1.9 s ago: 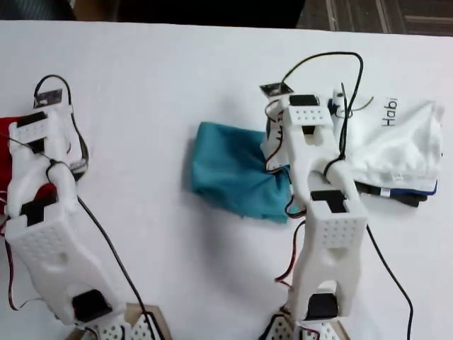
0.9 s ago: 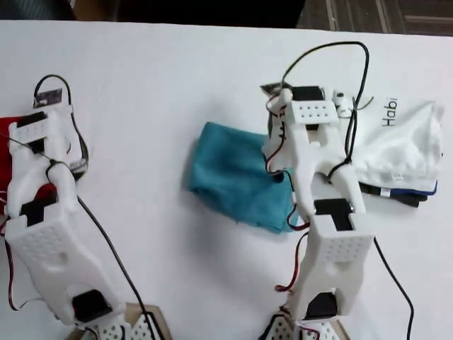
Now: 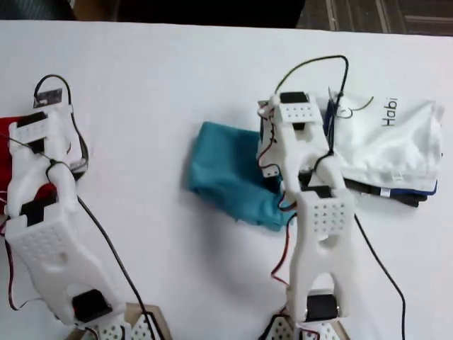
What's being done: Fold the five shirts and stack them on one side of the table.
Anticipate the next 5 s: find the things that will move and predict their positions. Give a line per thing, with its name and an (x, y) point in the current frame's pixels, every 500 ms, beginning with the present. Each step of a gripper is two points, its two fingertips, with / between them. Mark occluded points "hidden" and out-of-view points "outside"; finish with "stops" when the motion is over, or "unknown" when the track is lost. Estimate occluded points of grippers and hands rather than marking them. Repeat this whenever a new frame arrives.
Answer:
teal folded shirt: (246, 176) (236, 165) (266, 141) (340, 129) (385, 129) (389, 139) stops
right gripper: (273, 187)/(304, 181) (260, 173)/(269, 171) (292, 144)/(299, 142) (366, 137)/(373, 137) (413, 138)/(419, 141) (422, 144)/(430, 147) (424, 137)/(435, 141) (405, 130)/(421, 134) (386, 123)/(408, 126) (350, 156)/(371, 156) (303, 216)/(318, 212)

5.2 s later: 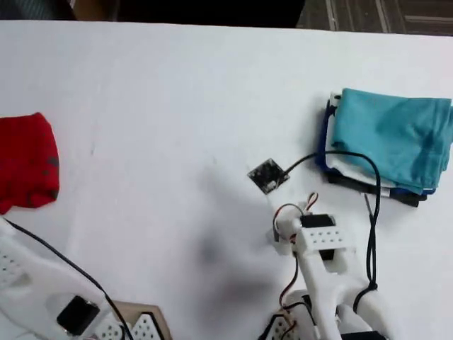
red shirt: (23, 162) (21, 162) (54, 134) (86, 107) (131, 89) (150, 131) (154, 149) (148, 153) (147, 154) (147, 154) (149, 149)
left gripper: outside outside outside (93, 88)/(88, 84) (113, 65)/(106, 60) (119, 84)/(113, 80) (88, 94)/(79, 89) (32, 98)/(18, 90) outside outside outside
right gripper: (285, 239)/(297, 234) (285, 240)/(297, 234) (285, 240)/(297, 234) (285, 240)/(297, 234) (285, 240)/(297, 234) (285, 240)/(297, 234) (279, 237)/(293, 230) (271, 231)/(287, 222) (224, 227)/(236, 215) (168, 223)/(174, 208) (138, 207)/(142, 200)

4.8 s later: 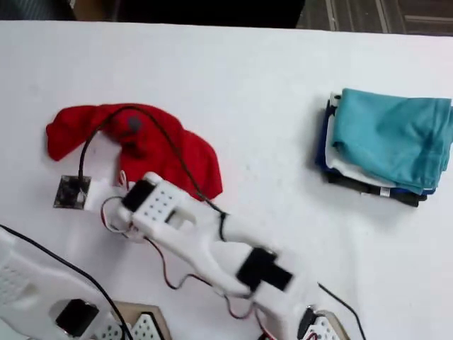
red shirt: (147, 154) (151, 142) (155, 141) (159, 143) (161, 144) (164, 144) (167, 153) (181, 180) (210, 188) (222, 184) (221, 184)
left gripper: outside outside outside outside outside outside outside outside (74, 163)/(47, 147) (108, 178)/(86, 158) (140, 193)/(129, 180)
right gripper: (134, 221)/(137, 204) (192, 168)/(197, 163) (246, 131)/(253, 128) (244, 140)/(256, 133) (221, 165)/(239, 152) (210, 172)/(225, 163) (223, 161)/(230, 157) (238, 178)/(244, 173) (275, 168)/(281, 165) (291, 152)/(298, 150) (288, 154)/(295, 152)

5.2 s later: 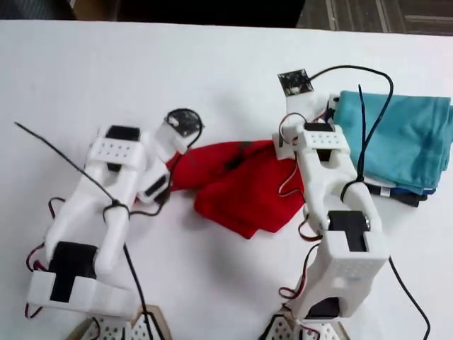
red shirt: (221, 184) (222, 177) (217, 175) (213, 180) (209, 187) (207, 188) (209, 181) (207, 177) stops
left gripper: (147, 196)/(141, 191) (147, 160)/(142, 156) (127, 154)/(122, 149) (123, 180)/(113, 171) (122, 214)/(105, 199) (118, 217)/(101, 202) (108, 173)/(101, 166) (103, 149)/(98, 145) (111, 173)/(94, 155) (114, 179)/(96, 164) (109, 174)/(100, 166)
right gripper: (288, 155)/(295, 153) (288, 155)/(295, 153) (285, 155)/(292, 152) (285, 155)/(293, 153) (287, 155)/(294, 153) (287, 156)/(296, 153) (287, 158)/(301, 154) (283, 157)/(305, 150) (278, 186)/(298, 178) (277, 193)/(292, 186) (277, 193)/(292, 186)

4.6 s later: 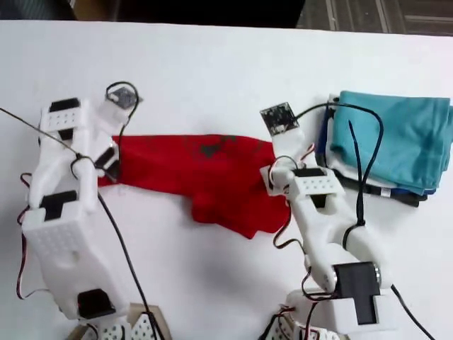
red shirt: (206, 176) (207, 176) (210, 174) (206, 191) (203, 194) (203, 194) (204, 193) (205, 191) (205, 190) (204, 189) (199, 188)
left gripper: (115, 179)/(97, 165) (108, 172)/(101, 166) (113, 149)/(108, 145) (118, 219)/(111, 213) (126, 221)/(104, 202) (135, 241)/(117, 221) (133, 235)/(123, 225) (123, 219)/(118, 214) (111, 204)/(106, 200) (94, 206)/(88, 201) (84, 191)/(79, 186)

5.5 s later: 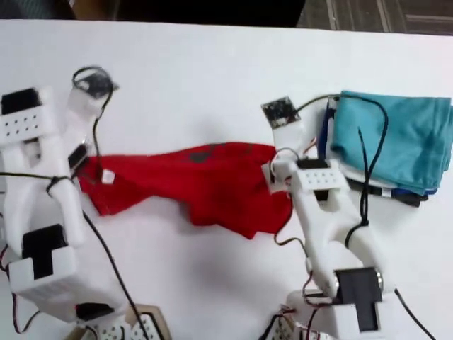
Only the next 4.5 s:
red shirt: (197, 186) (198, 177) (199, 169) (198, 160) (194, 151) (190, 142) (192, 141) (195, 144) stops
left gripper: (82, 173)/(77, 169) (85, 155)/(80, 151) (86, 140)/(81, 136) (87, 130)/(82, 126) (87, 130)/(82, 125) (87, 129)/(82, 125) (88, 132)/(83, 128) (90, 138)/(85, 134) stops
right gripper: (277, 190)/(294, 183) (267, 205)/(283, 197) (255, 223)/(270, 214) (250, 222)/(263, 213) (258, 182)/(268, 176) (266, 143)/(273, 140) (275, 144)/(286, 141) (254, 187)/(274, 178) (242, 200)/(261, 188) (239, 193)/(256, 182)

